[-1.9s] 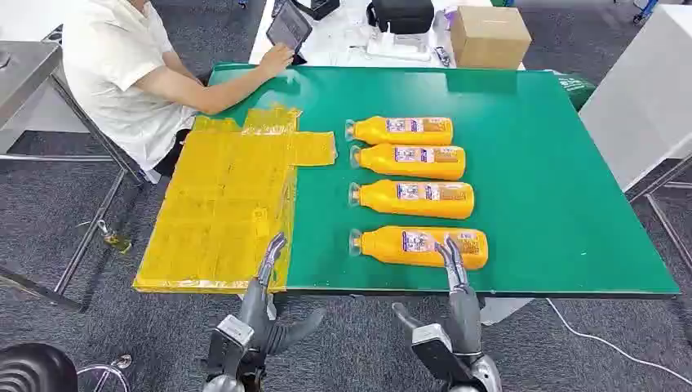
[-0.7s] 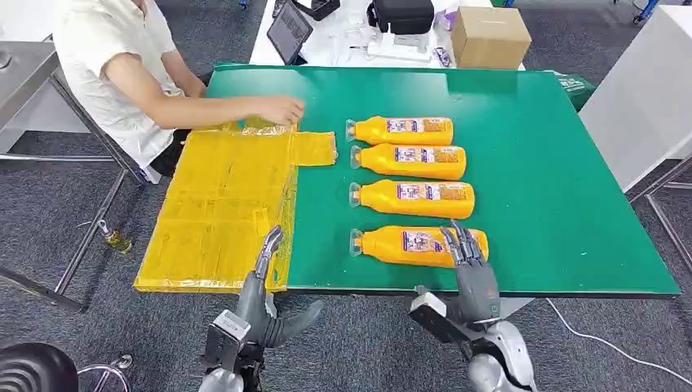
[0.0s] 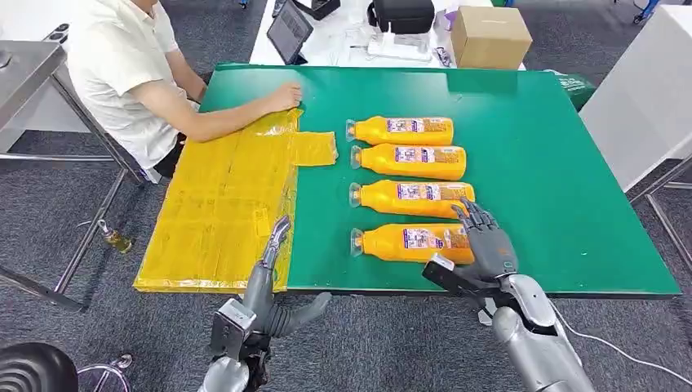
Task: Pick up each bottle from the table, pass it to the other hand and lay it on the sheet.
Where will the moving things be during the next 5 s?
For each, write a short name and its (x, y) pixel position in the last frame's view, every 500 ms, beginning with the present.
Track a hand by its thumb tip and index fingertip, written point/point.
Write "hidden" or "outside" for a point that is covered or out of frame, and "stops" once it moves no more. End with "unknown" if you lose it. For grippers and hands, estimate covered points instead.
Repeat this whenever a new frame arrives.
orange detergent bottle: (419, 244) (419, 244) (424, 236) (424, 235) (418, 232) (402, 226) (386, 221) (347, 226) (302, 242) (274, 255) (271, 252)
left robot hand: (328, 296)/(288, 219) (330, 298)/(292, 219) (334, 300)/(297, 221) (337, 299)/(300, 220) (335, 296)/(299, 220) (325, 292)/(292, 221) (316, 288)/(285, 222) (312, 287)/(285, 226) (314, 281)/(287, 227) (307, 272)/(285, 218) (303, 268)/(277, 221)
right robot hand: (441, 267)/(454, 207) (443, 270)/(449, 220) (454, 270)/(463, 221) (452, 265)/(464, 221) (444, 262)/(458, 221) (427, 263)/(442, 220) (409, 264)/(425, 219) (376, 269)/(391, 221) (344, 280)/(354, 229) (325, 294)/(327, 238) (340, 306)/(349, 241)

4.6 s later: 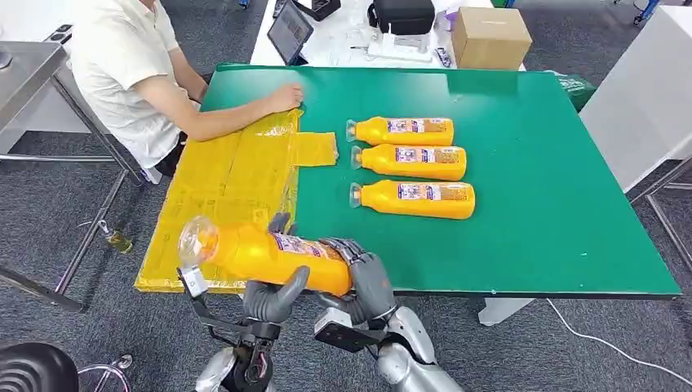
orange detergent bottle: (269, 258) (271, 251) (273, 243) (261, 231) (239, 215) (238, 219) (240, 221) stops
orange detergent bottle: (414, 198) (414, 198) (414, 198) (414, 198) (414, 198) (414, 198) (414, 198) (414, 198) (417, 209) (422, 238) (423, 245)
left robot hand: (305, 270)/(284, 215) (302, 267)/(275, 222) (300, 265)/(266, 228) (282, 254)/(258, 217) (255, 238)/(250, 194) (244, 244)/(248, 195) (245, 246)/(251, 192) (266, 237)/(268, 180) (294, 219)/(270, 153) (302, 259)/(261, 189) (311, 278)/(267, 202)
right robot hand: (321, 297)/(322, 240) (345, 308)/(355, 242) (369, 319)/(388, 243) (400, 313)/(430, 236) (437, 296)/(478, 224) (418, 295)/(452, 224) (408, 291)/(440, 223) (407, 292)/(437, 224) (397, 305)/(425, 235) (434, 313)/(466, 253) (467, 295)/(485, 238)
human hand: (293, 88)/(303, 93) (293, 88)/(303, 93) (293, 88)/(303, 93) (293, 88)/(303, 93) (293, 88)/(303, 93) (293, 88)/(303, 93) (294, 88)/(304, 93) (330, 133)/(340, 141) (362, 190)/(366, 205) (373, 227)/(372, 245) (323, 199)/(325, 227)

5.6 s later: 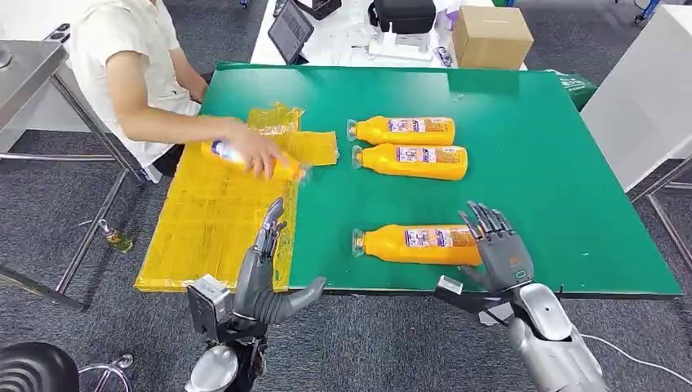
orange detergent bottle: (254, 156) (259, 126) (262, 108) stops
orange detergent bottle: (423, 245) (423, 245) (423, 243) (422, 239) (423, 234) (426, 223) (414, 213) (344, 220) (285, 244) (285, 239) (290, 237)
left robot hand: (322, 280)/(281, 199) (327, 283)/(287, 201) (332, 285)/(293, 201) (335, 285)/(298, 199) (333, 284)/(298, 200) (321, 284)/(290, 203) (305, 287)/(281, 213) (310, 284)/(291, 214) (319, 271)/(297, 205) (315, 265)/(297, 207) (314, 267)/(291, 218)
right robot hand: (462, 269)/(462, 213) (457, 267)/(460, 216) (455, 266)/(461, 220) (455, 263)/(461, 223) (454, 261)/(461, 220) (453, 258)/(464, 217) (437, 257)/(452, 213) (369, 267)/(384, 215) (327, 286)/(333, 228) (322, 286)/(329, 227) (321, 302)/(331, 233)
human hand: (288, 160)/(271, 177) (295, 139)/(294, 148) (300, 126)/(309, 131) stops

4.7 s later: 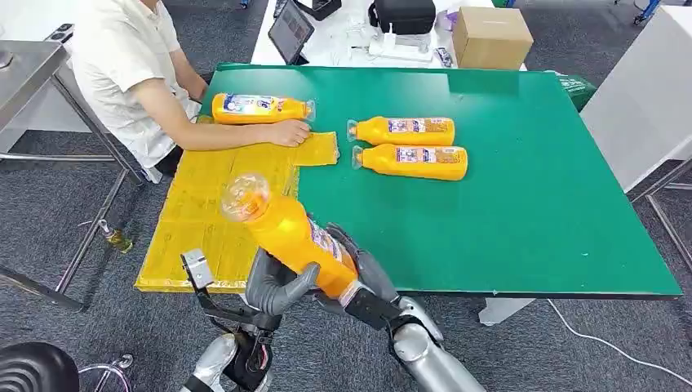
orange detergent bottle: (291, 237) (289, 236) (285, 230) (252, 230) (244, 231) (243, 231) (252, 230) (261, 231) stops
orange detergent bottle: (411, 161) (411, 161) (411, 161) (411, 161) (411, 161) (411, 161) (411, 161) (411, 161) (411, 161) (416, 165) (424, 215)
left robot hand: (317, 266)/(295, 213) (312, 267)/(288, 221) (302, 259)/(268, 212) (259, 259)/(243, 209) (251, 257)/(245, 210) (255, 253)/(253, 211) (259, 253)/(265, 210) (267, 257)/(278, 204) (295, 248)/(289, 176) (315, 257)/(286, 164) (322, 266)/(275, 180)
right robot hand: (317, 296)/(328, 226) (324, 306)/(333, 237) (398, 282)/(431, 196) (464, 269)/(517, 175) (475, 267)/(519, 180) (473, 267)/(503, 189) (470, 270)/(494, 197) (460, 272)/(484, 201) (453, 276)/(478, 207) (455, 279)/(485, 210) (451, 271)/(478, 209)
human hand: (302, 125)/(310, 131) (302, 125)/(310, 131) (302, 124)/(310, 130) (302, 123)/(310, 130) (302, 124)/(311, 131) (303, 125)/(312, 132) (304, 126)/(313, 132) (304, 126)/(313, 132) (307, 124)/(316, 130) (359, 150)/(359, 163) (378, 204)/(373, 223)

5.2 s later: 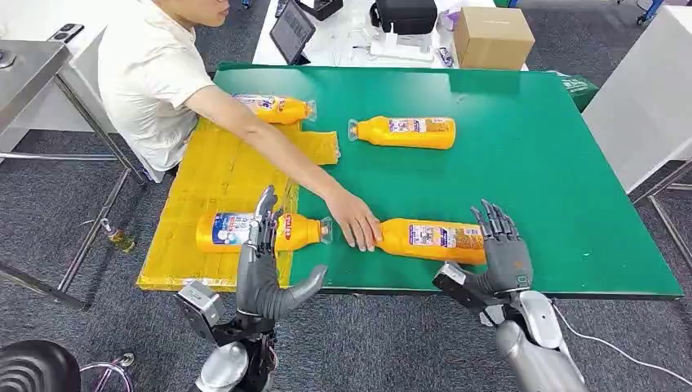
orange detergent bottle: (263, 232) (263, 232) (266, 164) (264, 151) (262, 139) stops
orange detergent bottle: (427, 239) (427, 236) (427, 236) (420, 235) (413, 233) (397, 232) (376, 232) (362, 224) (321, 237) (308, 246) (310, 251)
left robot hand: (324, 269)/(271, 187) (334, 274)/(283, 189) (336, 275)/(287, 189) (343, 276)/(298, 187) (351, 277)/(309, 185) (339, 271)/(297, 195) (315, 260)/(269, 213) (316, 266)/(276, 212) (321, 269)/(288, 221) (319, 267)/(279, 230) (327, 274)/(283, 236)
right robot hand: (449, 267)/(472, 209) (452, 264)/(472, 208) (450, 261)/(465, 207) (446, 259)/(454, 211) (443, 256)/(442, 216) (426, 261)/(428, 221) (400, 271)/(411, 226) (386, 267)/(399, 222) (336, 285)/(353, 236) (318, 296)/(334, 247) (317, 303)/(335, 251)
human hand: (379, 226)/(373, 248) (322, 209)/(318, 244) (291, 159)/(279, 182) (286, 161)/(282, 178) (281, 164)/(284, 175) stops

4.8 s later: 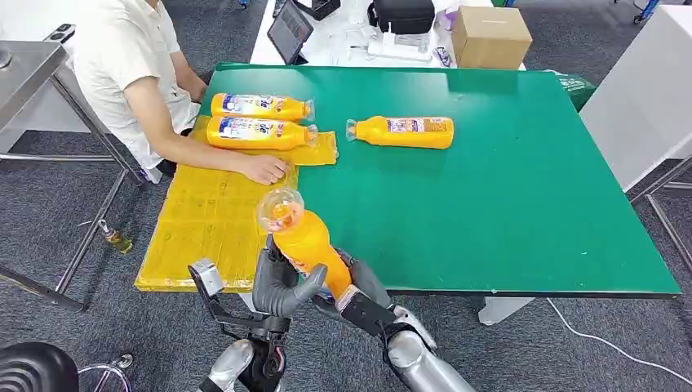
orange detergent bottle: (308, 246) (313, 259) (303, 269) (291, 252) (280, 235) (274, 218) (250, 204) (230, 205) stops
left robot hand: (323, 267)/(277, 230) (333, 285)/(292, 245) (320, 295)/(288, 254) (314, 274)/(272, 238) (307, 253)/(257, 221) (287, 242)/(275, 197) (264, 227)/(269, 184) (244, 227)/(248, 181) (224, 226)/(240, 172) (226, 221)/(244, 166) (257, 178)/(256, 109)
right robot hand: (314, 299)/(332, 249) (322, 309)/(338, 254) (320, 311)/(325, 256) (334, 306)/(344, 248) (348, 301)/(362, 240) (386, 282)/(403, 219) (388, 271)/(400, 213) (372, 270)/(381, 214) (359, 265)/(364, 212) (353, 265)/(357, 211) (359, 265)/(362, 218)
human hand: (280, 162)/(287, 170) (280, 162)/(288, 170) (280, 162)/(287, 170) (280, 162)/(287, 170) (280, 162)/(287, 170) (255, 107)/(263, 116) (196, 25)/(205, 30) (208, 9)/(215, 16) (238, 73)/(245, 78) (230, 24)/(239, 34) (371, 119)/(361, 136)

